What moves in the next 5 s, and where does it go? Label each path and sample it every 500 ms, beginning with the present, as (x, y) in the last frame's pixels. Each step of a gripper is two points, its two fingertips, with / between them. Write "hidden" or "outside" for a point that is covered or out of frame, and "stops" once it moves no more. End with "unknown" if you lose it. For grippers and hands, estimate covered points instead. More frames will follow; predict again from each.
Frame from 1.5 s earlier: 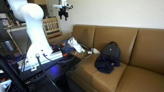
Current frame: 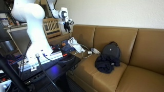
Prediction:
white cloth: (76, 45) (76, 45) (76, 45) (76, 45) (76, 45) (76, 46) (76, 46) (77, 44) (80, 40) (82, 37) (88, 36)
gripper: (70, 33)/(67, 31) (72, 38)/(69, 37) (73, 39)/(70, 38) (73, 38)/(70, 37) (73, 41)/(70, 40) (76, 42)/(74, 41) (76, 42)/(75, 42) (77, 39)/(77, 39) (81, 31)/(81, 30) (84, 27)/(84, 27) (90, 27)/(90, 27)

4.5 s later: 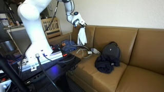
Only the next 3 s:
white cloth: (82, 37) (87, 36) (100, 36) (108, 40) (109, 47) (110, 46) (110, 50)
gripper: (84, 27)/(84, 27) (89, 27)/(89, 27) (106, 21)/(106, 21) (122, 28)/(122, 28) (108, 47)/(110, 45) (108, 42)/(113, 37) (113, 28)/(119, 22)

